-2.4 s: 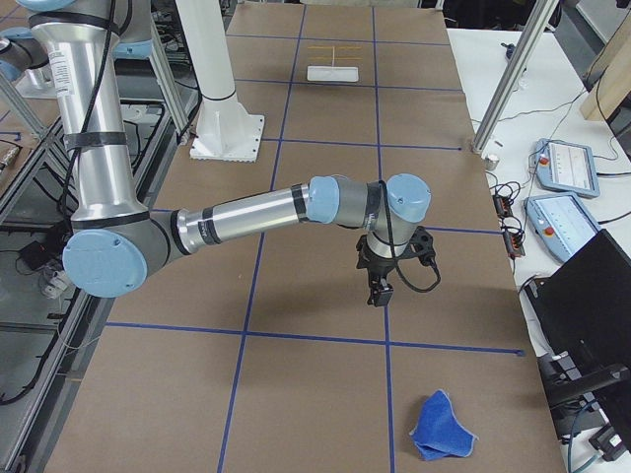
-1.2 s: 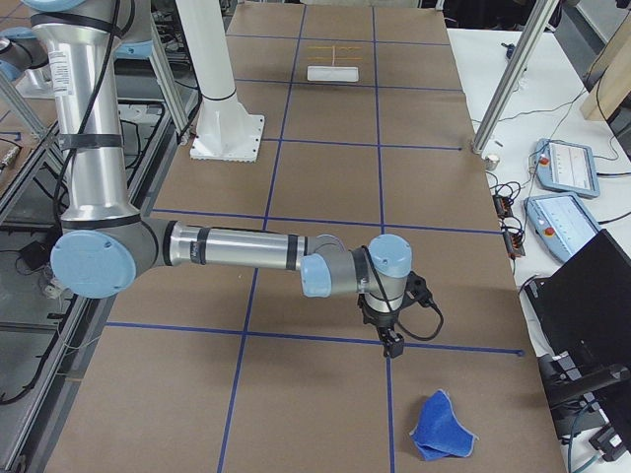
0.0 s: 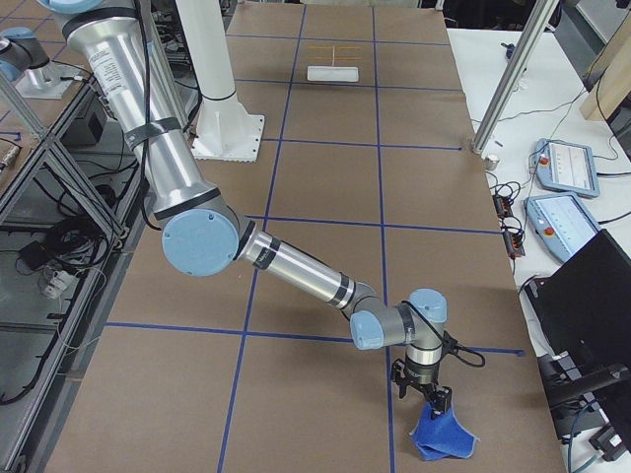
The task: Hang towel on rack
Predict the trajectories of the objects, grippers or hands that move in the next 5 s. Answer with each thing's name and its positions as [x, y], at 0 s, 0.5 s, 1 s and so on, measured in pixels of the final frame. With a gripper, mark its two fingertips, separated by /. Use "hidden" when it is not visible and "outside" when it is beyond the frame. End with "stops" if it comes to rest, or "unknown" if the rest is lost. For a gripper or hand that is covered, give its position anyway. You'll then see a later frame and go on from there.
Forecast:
blue towel: [442, 429] [442, 429] [442, 413] [439, 374] [403, 261] [379, 177] [374, 135] [369, 94] [376, 77] [378, 72] [380, 67]
robot's left gripper: outside outside outside outside outside/[361, 1] [377, 17]/[383, 20] [368, 45]/[384, 45] [364, 64]/[386, 58] [357, 67]/[381, 61] [354, 67]/[378, 61] [358, 70]/[374, 66]
robot's right gripper: [403, 396]/[432, 416] [418, 402]/[440, 414] [432, 404]/[433, 405] [450, 356]/[451, 357] [419, 242]/[419, 242] [373, 139]/[373, 140] [364, 84]/[364, 84] [370, 65]/[369, 65] [378, 55]/[378, 55] [383, 48]/[382, 48] [383, 43]/[383, 44]

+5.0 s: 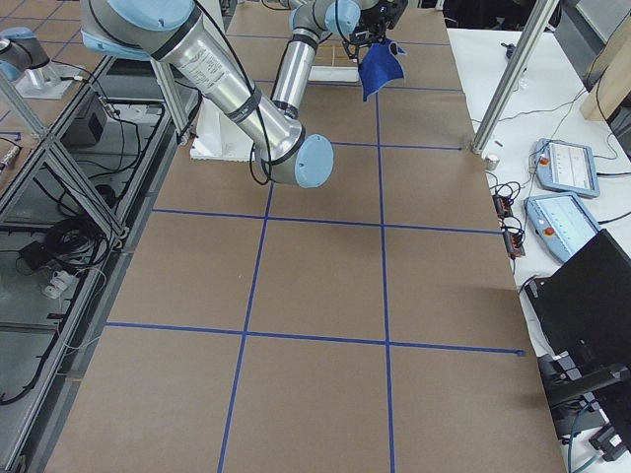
blue towel: [380, 67] [374, 73] [369, 79] [376, 78] [385, 65] [393, 47] [380, 40] hidden hidden hidden hidden
robot's left gripper: [359, 70]/[373, 66] [365, 67]/[366, 67] [369, 66]/[369, 66] [376, 58]/[377, 58] [385, 46]/[385, 46] [396, 32]/[395, 33] [379, 24]/[379, 24] [357, 37]/[357, 37] [341, 49]/[341, 49] [334, 43]/[334, 43] [332, 39]/[332, 39]
robot's right gripper: [383, 43]/[383, 44] [384, 43]/[383, 44] [388, 38]/[380, 54] [389, 40]/[377, 64] [390, 50]/[378, 74] [390, 55]/[379, 79] [392, 66]/[381, 91] [393, 78]/[382, 103] stops

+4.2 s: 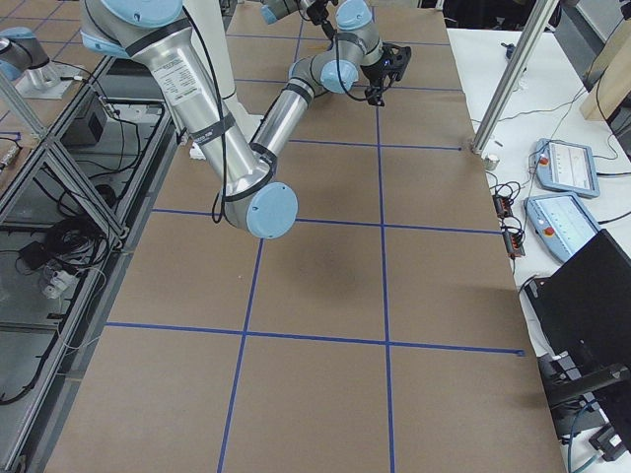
robot's left gripper: [338, 48]/[338, 48] [333, 42]/[333, 42] [331, 38]/[331, 37] [330, 35]/[330, 35] [332, 31]/[332, 31] [333, 29]/[333, 28] [332, 30]/[331, 24] [332, 31]/[332, 26] [342, 29]/[343, 25] [367, 13]/[367, 15] outside/[380, 6]
robot's right gripper: [392, 81]/[382, 105] [392, 79]/[382, 104] [392, 75]/[381, 100] [391, 75]/[381, 100] [391, 75]/[381, 100] [391, 76]/[380, 101] [391, 77]/[380, 101] [391, 76]/[380, 101] [391, 75]/[381, 101] [393, 95]/[385, 121] [393, 150]/[392, 175]

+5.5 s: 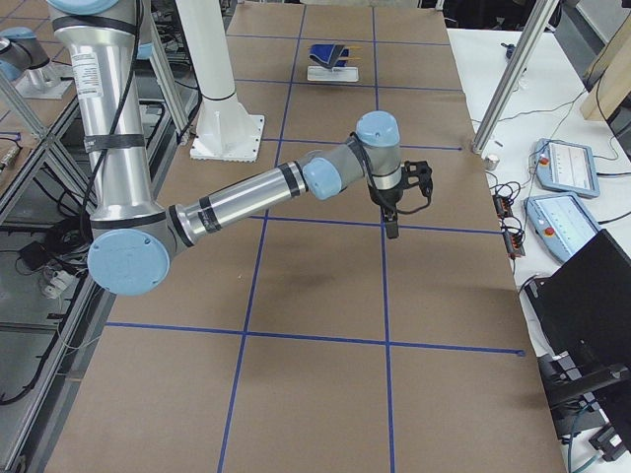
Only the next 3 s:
robot's left gripper: outside outside outside stops
robot's right gripper: [387, 214]/[392, 241] [356, 288]/[368, 319] [345, 299]/[357, 330] [346, 291]/[358, 323] [349, 285]/[361, 316] [351, 281]/[363, 312] [351, 278]/[363, 309]

